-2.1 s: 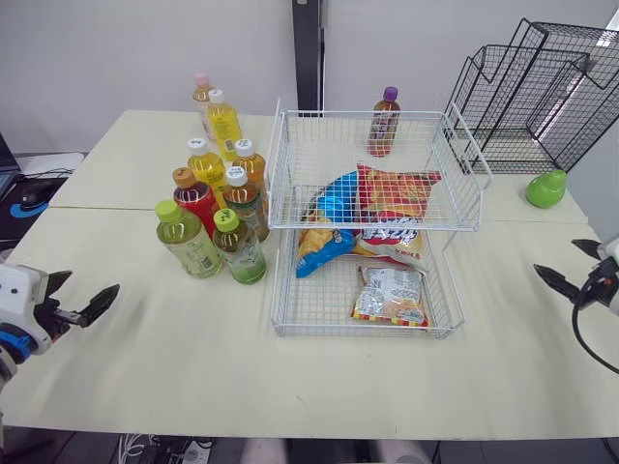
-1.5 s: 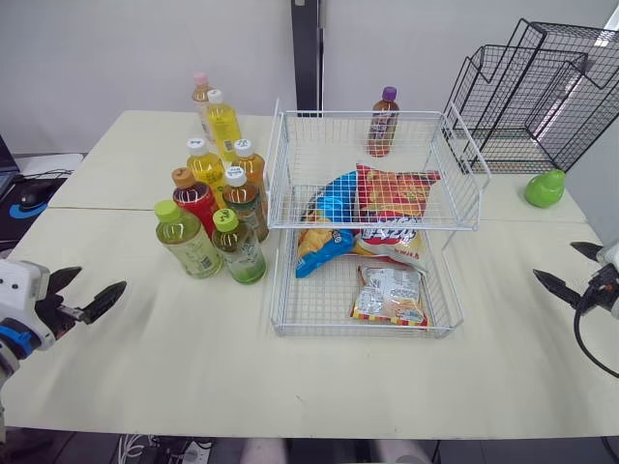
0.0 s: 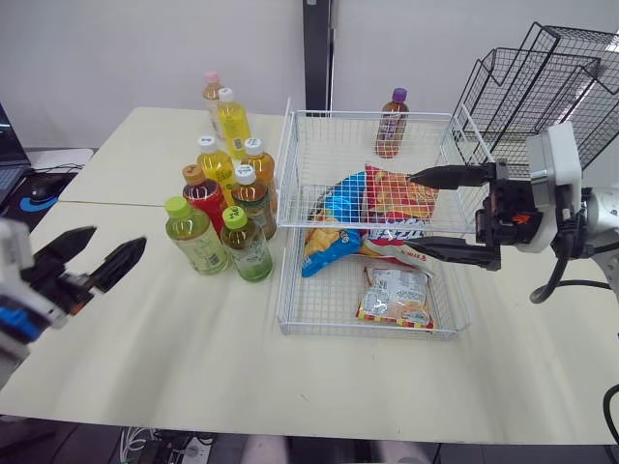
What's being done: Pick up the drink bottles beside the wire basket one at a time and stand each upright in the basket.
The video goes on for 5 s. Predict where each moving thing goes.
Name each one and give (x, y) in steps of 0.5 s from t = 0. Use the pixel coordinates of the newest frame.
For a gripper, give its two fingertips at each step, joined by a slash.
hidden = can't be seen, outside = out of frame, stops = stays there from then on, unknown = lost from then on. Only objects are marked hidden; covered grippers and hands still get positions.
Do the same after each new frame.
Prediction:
pale green-label bottle with green cap: (197, 238) (196, 238) (195, 239) (194, 240) (165, 189) (225, 70) (364, 62) (414, 89) (428, 105) stops
left gripper: (97, 227)/(146, 238) (120, 218)/(163, 227) (143, 209)/(180, 216) (166, 200)/(197, 205) (132, 131)/(167, 145) outside (411, 0)/(433, 0) (432, 27)/(454, 33) (444, 40)/(475, 57) (406, 21)/(445, 47) (280, 31)/(313, 60)
right gripper: (408, 178)/(402, 242) (410, 177)/(404, 240) (412, 175)/(406, 239) (414, 174)/(407, 238) (465, 154)/(449, 217) (521, 168)/(493, 222) (551, 177)/(510, 222) (553, 180)/(507, 221) (552, 180)/(504, 220) (550, 176)/(503, 216) (532, 162)/(490, 209)

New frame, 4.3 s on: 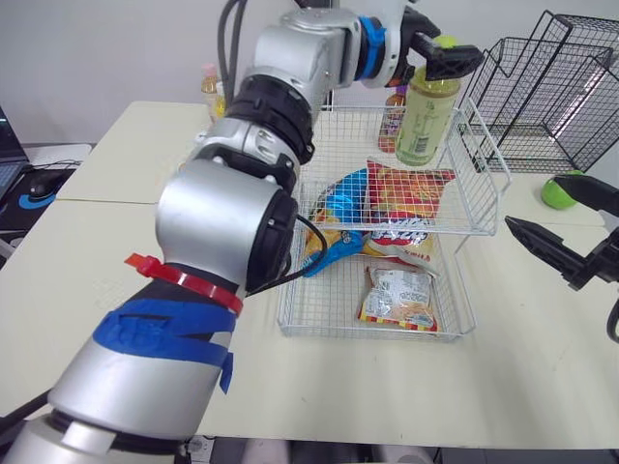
red-label bottle with orange cap: hidden (205, 203) (205, 203) (215, 200) (211, 201) (208, 201) (203, 203) (164, 164) (185, 77) (338, 54) (385, 106)
left gripper: (440, 31)/(485, 55) (356, 7)/(385, 36) (166, 68)/(205, 97) (119, 193)/(160, 203) (161, 165)/(203, 173) (180, 163)/(211, 170) (184, 164)/(209, 170) (140, 112)/(166, 121) (128, 4)/(153, 14) outside (399, 34)/(422, 55)
right gripper: (552, 178)/(505, 218) (547, 172)/(501, 213) (509, 146)/(474, 204) (424, 160)/(406, 222) (412, 168)/(399, 232) (413, 171)/(398, 233) (417, 170)/(400, 230) (448, 156)/(427, 216) (499, 144)/(469, 199) (526, 150)/(486, 200) (545, 155)/(498, 202)

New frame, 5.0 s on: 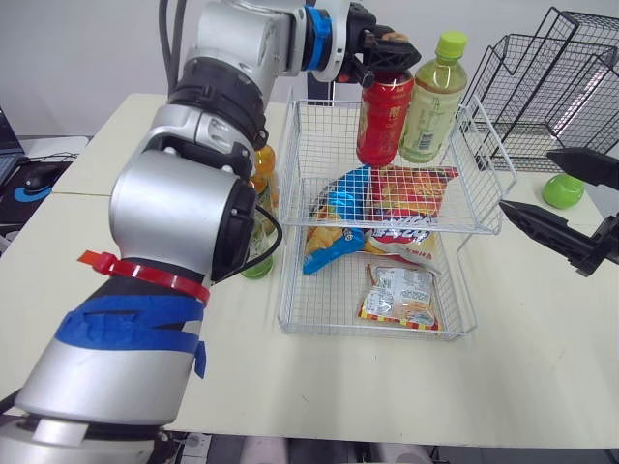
yellow bottle with white cap: hidden hidden hidden (215, 167) (220, 167) (222, 164) (213, 155) (204, 146) (209, 134) (273, 108) (338, 82)
left gripper: (399, 34)/(422, 55) (393, 22)/(429, 48) (258, 21)/(297, 53) (175, 39)/(216, 69) (171, 86)/(213, 103) (169, 121)/(209, 127) (170, 110)/(204, 117) (171, 99)/(200, 107) (187, 82)/(211, 91) (263, 44)/(287, 55) (339, 5)/(362, 18)
right gripper: (545, 155)/(498, 202) (550, 158)/(502, 203) (515, 145)/(475, 198) (479, 140)/(446, 198) (445, 148)/(414, 205) (418, 153)/(388, 210) (423, 148)/(391, 205) (429, 143)/(394, 199) (440, 140)/(402, 195) (472, 141)/(431, 194) (505, 143)/(460, 193)

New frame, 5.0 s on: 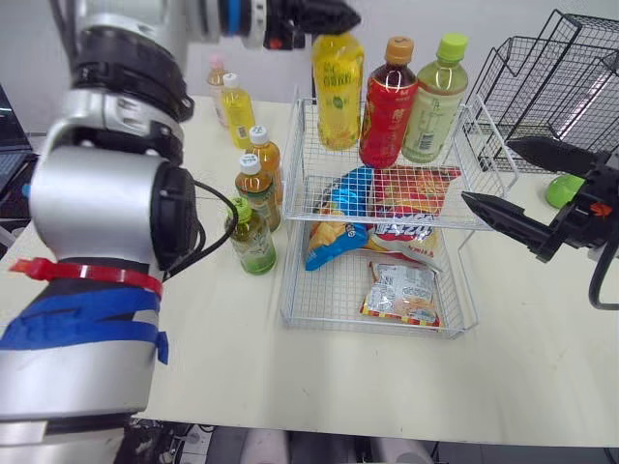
pale green-label bottle with green cap: (435, 102) (435, 103) (433, 104) (435, 107) (436, 107) (436, 107) (433, 107) (432, 107) (442, 107) (448, 108) (435, 102)
red-label bottle with orange cap: (389, 106) (388, 107) (387, 108) (389, 110) (391, 111) (391, 111) (388, 111) (387, 111) (397, 111) (400, 111) (389, 107)
yellow bottle with white cap: (338, 82) (340, 102) (339, 103) (342, 106) (344, 106) (344, 106) (341, 106) (340, 106) (349, 105) (354, 104) (341, 102)
green tea bottle with printed green cap: (251, 238) (250, 238) (250, 238) (254, 238) (255, 237) (255, 237) (254, 238) (252, 239) (223, 196) (297, 50) (448, 120)
left gripper: (339, 5)/(362, 18) (321, 20)/(349, 32) (253, 18)/(291, 24) (163, 116)/(202, 147) (166, 218)/(201, 244) (204, 186)/(246, 203) (227, 186)/(271, 201) (232, 199)/(262, 207) (209, 149)/(239, 164) outside (479, 37)/(506, 66)
right gripper: (505, 143)/(460, 193) (511, 140)/(465, 190) (512, 139)/(467, 189) (487, 142)/(453, 198) (424, 165)/(409, 232) (404, 198)/(391, 264) (399, 205)/(384, 270) (402, 201)/(385, 265) (458, 167)/(432, 228) (496, 179)/(467, 235) (539, 180)/(500, 231)

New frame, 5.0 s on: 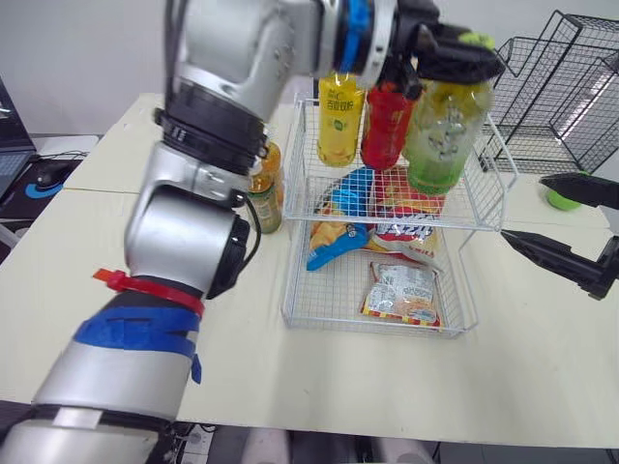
green tea bottle with printed green cap: (448, 120) (445, 143) (435, 142) (433, 142) (440, 143) (440, 144) (438, 143) (440, 143) (443, 143) (439, 142) (437, 141)
amber tea bottle with dark green label: (259, 194) (259, 194) (258, 195) (258, 195) (263, 194) (263, 195) (262, 195) (259, 155) (252, 58) (356, 98) (382, 131)
left gripper: (479, 37)/(506, 66) (474, 71)/(497, 100) (428, 9)/(459, 43) (255, 56)/(282, 89) (200, 135)/(233, 157) (228, 154)/(265, 166) (241, 155)/(274, 162) (244, 112)/(268, 116) (237, 0)/(266, 0) (364, 12)/(388, 31) (396, 52)/(419, 81)
right gripper: (539, 180)/(500, 231) (542, 178)/(499, 228) (542, 175)/(498, 225) (504, 159)/(469, 220) (453, 171)/(426, 235) (436, 180)/(409, 244) (437, 176)/(410, 240) (448, 172)/(420, 236) (478, 164)/(447, 226) (483, 176)/(447, 234) (502, 174)/(462, 231)

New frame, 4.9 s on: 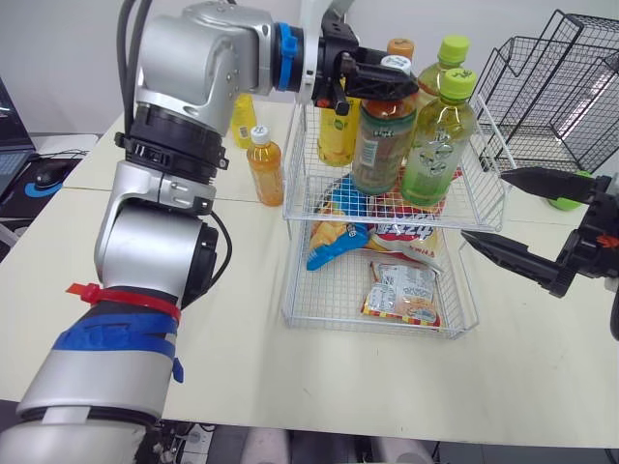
orange drink bottle with white cap: (266, 166) (265, 167) (265, 167) (270, 168) (271, 168) (268, 168) (267, 168) (267, 168) (239, 158) (266, 130) (293, 102)
left gripper: (398, 59)/(420, 87) (390, 25)/(414, 58) (233, 31)/(266, 63) (169, 126)/(208, 150) (193, 137)/(231, 155) (229, 132)/(266, 144) (253, 129)/(286, 137) (261, 127)/(281, 131) (232, 108)/(255, 119) (268, 70)/(292, 77) (303, 31)/(328, 35)
right gripper: (500, 175)/(460, 232) (511, 169)/(469, 228) (501, 169)/(463, 227) (468, 171)/(432, 229) (444, 177)/(407, 235) (441, 176)/(404, 231) (446, 167)/(410, 222) (444, 169)/(408, 224) (441, 175)/(407, 232) (450, 179)/(417, 235) (458, 183)/(426, 239)

